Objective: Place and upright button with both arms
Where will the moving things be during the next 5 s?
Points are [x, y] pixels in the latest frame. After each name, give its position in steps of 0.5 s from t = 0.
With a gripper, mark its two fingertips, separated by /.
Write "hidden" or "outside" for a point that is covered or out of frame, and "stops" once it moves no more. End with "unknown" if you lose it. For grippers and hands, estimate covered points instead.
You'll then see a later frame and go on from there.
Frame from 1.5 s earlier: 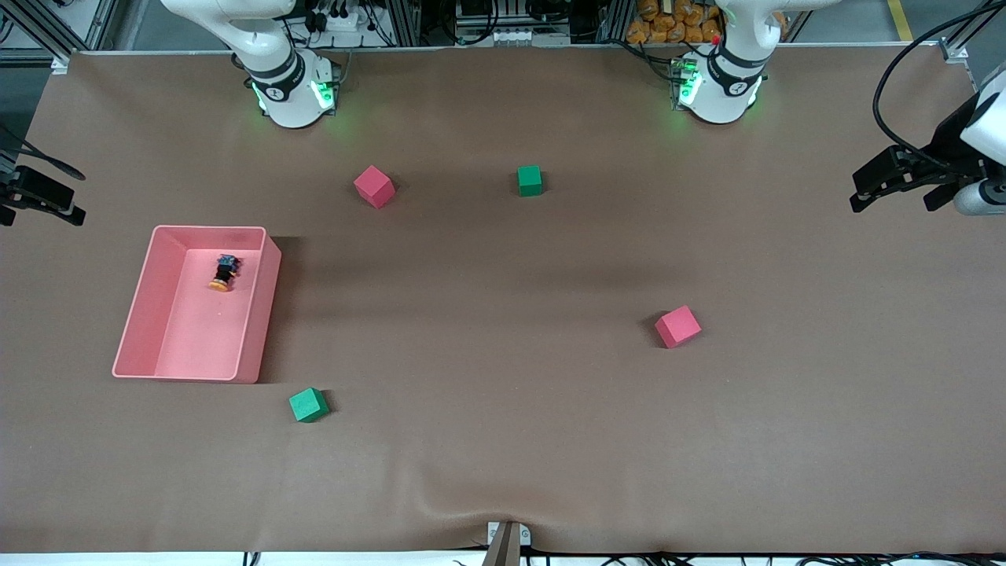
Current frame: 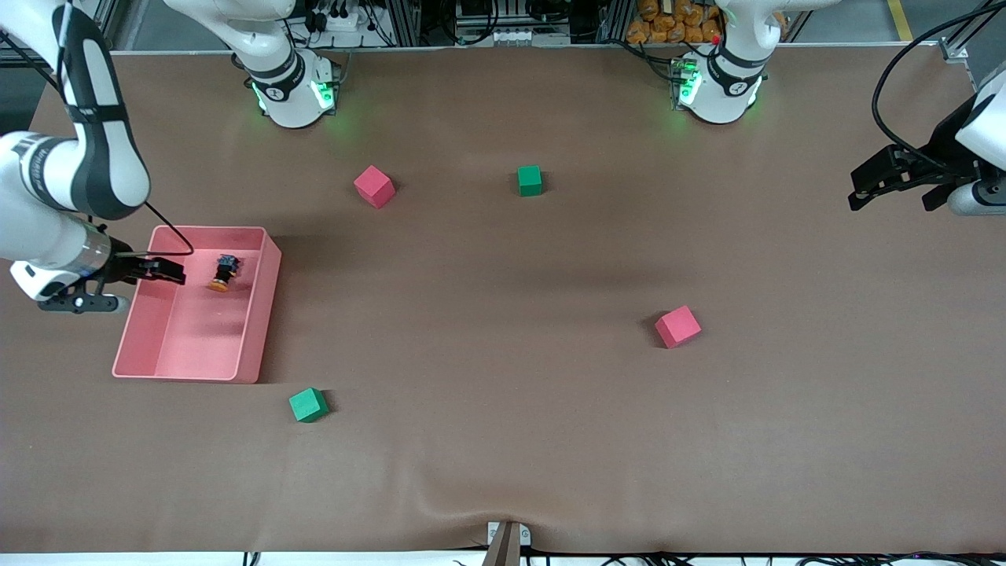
black push button with orange cap: [223, 272] [223, 272] [223, 272] [223, 272] [223, 272] [223, 273] [220, 280] [241, 293] [266, 307] [346, 311] [471, 306]
robot's right gripper: [134, 279]/[179, 279] [179, 276]/[219, 276] [190, 266]/[229, 266] [200, 266]/[238, 265] [214, 263]/[251, 263] [220, 263]/[237, 263] [217, 270]/[234, 269] [180, 295]/[199, 293] [195, 315]/[216, 308] [347, 309]/[368, 303] [469, 298]/[489, 296]

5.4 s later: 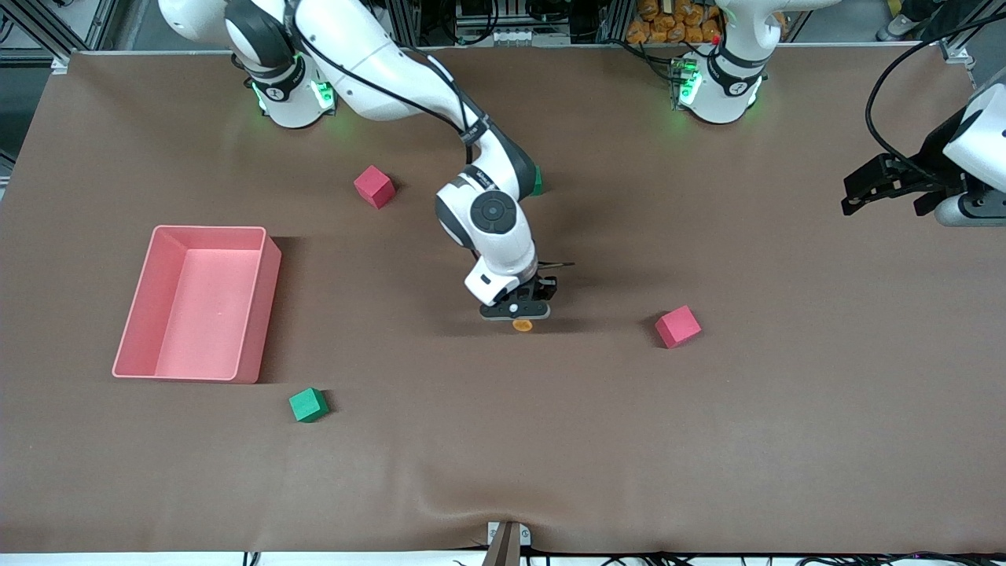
robot's left gripper: [847, 210]/[915, 209] [846, 211]/[913, 210] [818, 218]/[882, 219] [747, 236]/[807, 237] [686, 268]/[745, 270] [627, 289]/[682, 291] [569, 313]/[619, 319] [530, 329]/[575, 333] [511, 324]/[555, 326] stops
robot's right gripper: [518, 305]/[536, 304] [508, 313]/[542, 313] [428, 365]/[471, 371] [321, 373]/[369, 370] [247, 374]/[298, 370] [185, 346]/[239, 344] [83, 294]/[141, 292] [41, 247]/[102, 245] [28, 217]/[91, 214] [24, 210]/[87, 207] [12, 201]/[78, 198]

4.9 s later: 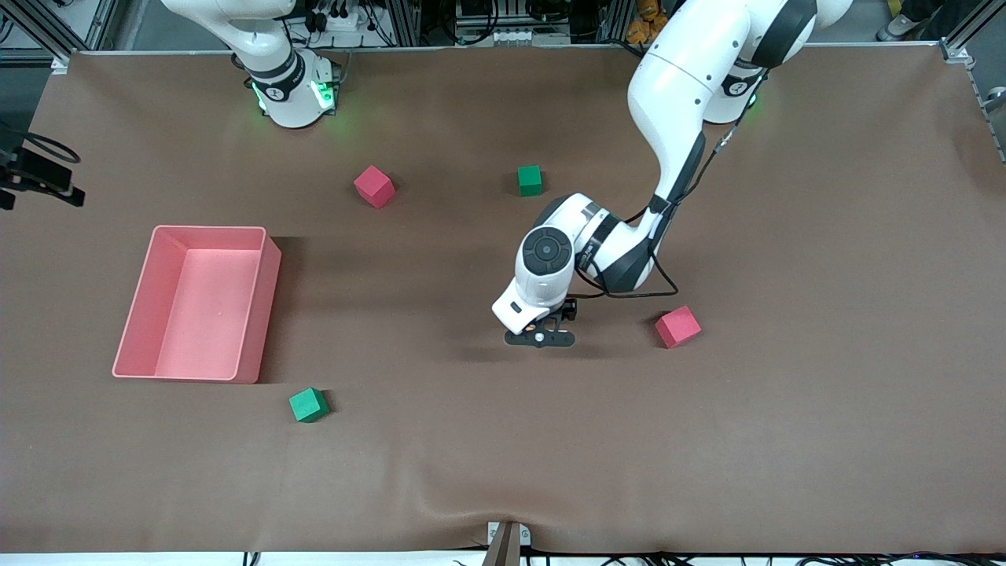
black push button with orange cap: hidden hidden hidden hidden hidden [530, 305] [533, 297] [538, 290] [543, 288] stops
robot's left gripper: [517, 319]/[555, 320] [518, 318]/[552, 318] [519, 322]/[547, 322] [520, 321]/[535, 322] [513, 320]/[529, 320] [526, 315]/[543, 311] [523, 303]/[537, 294] [525, 284]/[538, 274] [540, 292]/[552, 282] stops
robot's right gripper: [17, 204]/[82, 201] [4, 197]/[70, 194] [7, 198]/[73, 195] outside/[67, 195] outside/[51, 193] stops

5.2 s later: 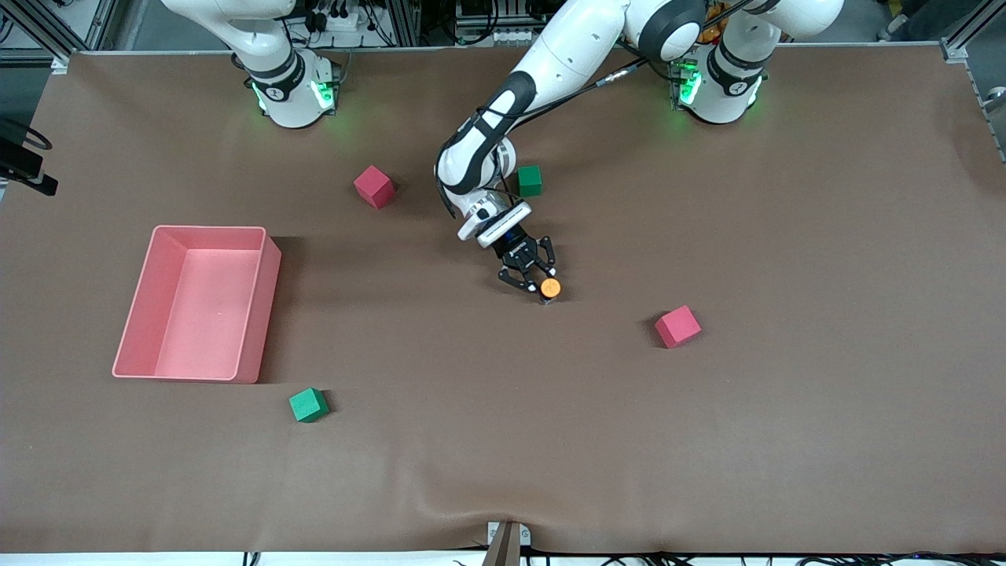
robot's left gripper: [547, 298]/[558, 288] [535, 301]/[564, 277] [511, 286]/[545, 260] [533, 282]/[573, 249] [598, 315]/[645, 280] [649, 329]/[700, 296] [725, 335]/[782, 307] [756, 318]/[810, 293] [785, 264]/[842, 243] [821, 171]/[886, 156] [914, 190]/[983, 181]

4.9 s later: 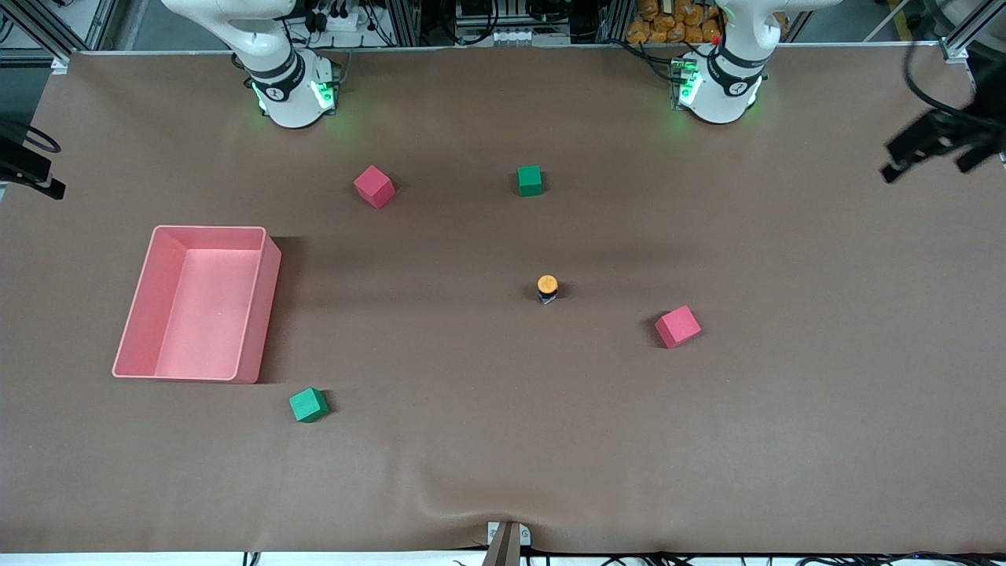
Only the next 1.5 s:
robot's left gripper: [889, 179]/[958, 168] [913, 212]/[983, 205] stops

